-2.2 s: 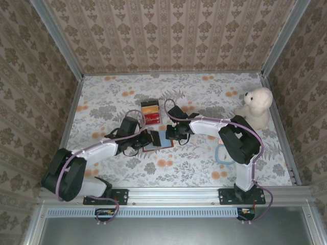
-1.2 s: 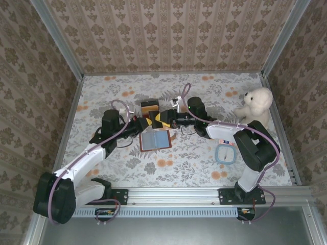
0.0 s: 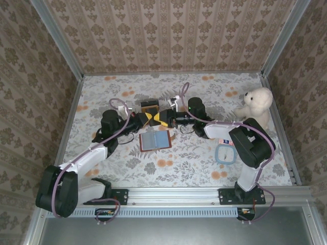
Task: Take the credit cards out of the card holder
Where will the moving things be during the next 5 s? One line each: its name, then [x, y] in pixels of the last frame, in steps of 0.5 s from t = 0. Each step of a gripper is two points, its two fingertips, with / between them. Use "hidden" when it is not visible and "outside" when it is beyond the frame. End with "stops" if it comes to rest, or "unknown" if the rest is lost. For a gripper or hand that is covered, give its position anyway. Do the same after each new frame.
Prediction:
plain black card: [154, 117] [152, 111] [150, 106] [149, 101] [150, 103] stops
robot's left gripper: [150, 116]/[150, 116] [142, 101]/[142, 101] [144, 91]/[144, 91] [150, 98]/[150, 98] [151, 103]/[151, 103] [149, 97]/[150, 104] [144, 88]/[149, 94] [121, 98]/[134, 100] [103, 128]/[121, 121] [116, 137]/[130, 129] [134, 139]/[139, 135]
robot's right gripper: [155, 118]/[156, 120] [176, 108]/[183, 114] [185, 111]/[196, 115] [188, 111]/[198, 116] [188, 112]/[199, 117] [189, 111]/[200, 115] [189, 112]/[200, 116] [179, 118]/[192, 119] [163, 138]/[176, 137] [159, 141]/[170, 140] [160, 141]/[170, 139]

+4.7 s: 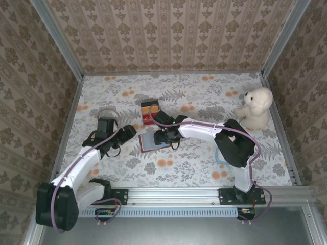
robot's left gripper: [123, 139]/[133, 131] [139, 140]/[143, 137] [140, 142]/[143, 140] [142, 142]/[144, 141] [144, 142]/[146, 141] [147, 141]/[149, 139] [153, 138]/[155, 136] [153, 139]/[155, 137] [153, 139]/[156, 136] [148, 136]/[151, 134] [146, 140]/[148, 139]
robot's right gripper: [159, 141]/[170, 139] [160, 142]/[170, 140] [161, 142]/[169, 141] [162, 143]/[170, 142] [163, 143]/[170, 142] [164, 142]/[171, 142] [163, 143]/[169, 143] [162, 143]/[168, 143] [162, 144]/[168, 144] [164, 137]/[170, 137] [157, 138]/[159, 138]

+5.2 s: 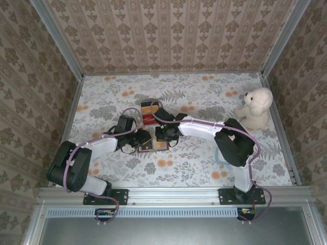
gold card: [159, 141] [159, 141] [159, 141] [158, 141] [157, 140] [157, 140] [158, 140] [158, 140] [155, 140] [148, 135] [146, 123]
robot's left gripper: [148, 139]/[150, 138] [153, 139]/[154, 138] [151, 141]/[153, 139] [151, 142]/[154, 140] [152, 141]/[154, 140] [152, 141]/[154, 140] [154, 141]/[155, 140] [154, 140]/[154, 140] [151, 141]/[151, 140] [143, 136]/[143, 136] [143, 122]/[143, 122]
robot's right gripper: [160, 138]/[162, 138] [162, 139]/[164, 139] [162, 139]/[165, 139] [161, 139]/[163, 140] [161, 139]/[163, 140] [161, 139]/[163, 140] [162, 139]/[164, 140] [162, 139]/[164, 139] [162, 139]/[164, 139] [158, 129]/[164, 130] [155, 120]/[164, 122]

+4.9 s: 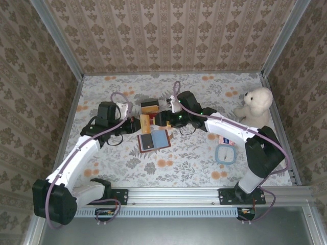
gold card: [145, 124] [149, 118] [153, 113] [156, 108] [153, 108] [150, 107] stops
robot's left gripper: [141, 124]/[142, 124] [151, 114]/[151, 114] [153, 108]/[154, 107] [153, 106]/[153, 106] [147, 104]/[147, 104] [153, 102]/[153, 102] [152, 106]/[152, 106] [150, 109]/[150, 109] [150, 105]/[150, 105] [150, 109]/[150, 109] [150, 102]/[151, 107]
robot's right gripper: [154, 122]/[163, 123] [159, 110]/[164, 112] [157, 110]/[158, 110] [157, 110]/[160, 112] [174, 112]/[185, 116] [181, 119]/[194, 123] [182, 120]/[195, 124] [181, 121]/[194, 125] stops

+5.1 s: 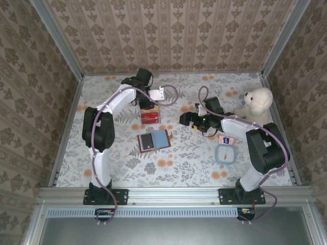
robot's left gripper: [150, 100]/[151, 106] [134, 90]/[149, 102] [123, 125]/[141, 125] [126, 143]/[138, 139] [137, 144]/[141, 142] [139, 142]/[141, 141] stops
robot's right gripper: [180, 122]/[192, 126] [170, 126]/[183, 127] [154, 141]/[162, 140] [152, 141]/[157, 141] [152, 138]/[155, 139] [151, 138]/[154, 139] [151, 139]/[154, 139] [149, 139]/[152, 139] [151, 139]/[151, 139] stops

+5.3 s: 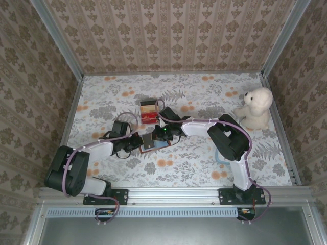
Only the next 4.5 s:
brown card holder with blue sleeves: [154, 141] [154, 141] [154, 142] [154, 142] [154, 143] [154, 143] [155, 142] [159, 141] [162, 139] [162, 139]
black card with chip: [148, 141] [149, 141] [150, 142] [150, 142] [150, 142] [151, 142] [155, 141] [160, 139] [163, 135] [158, 132]
robot's left gripper: [142, 142]/[142, 142] [142, 142]/[142, 142] [141, 143]/[141, 143] [142, 143]/[142, 143] [143, 143]/[143, 143] [142, 143]/[142, 143] [142, 143]/[142, 143] [137, 141]/[144, 137] [142, 137]/[149, 131] [150, 132]/[155, 126]
robot's right gripper: [153, 138]/[154, 138] [153, 138]/[154, 139] [154, 139]/[156, 139] [154, 139]/[155, 140] [154, 139]/[155, 140] [156, 140]/[156, 140] [160, 139]/[160, 139] [165, 137]/[166, 137] [168, 133]/[168, 134] [162, 128]/[162, 128]

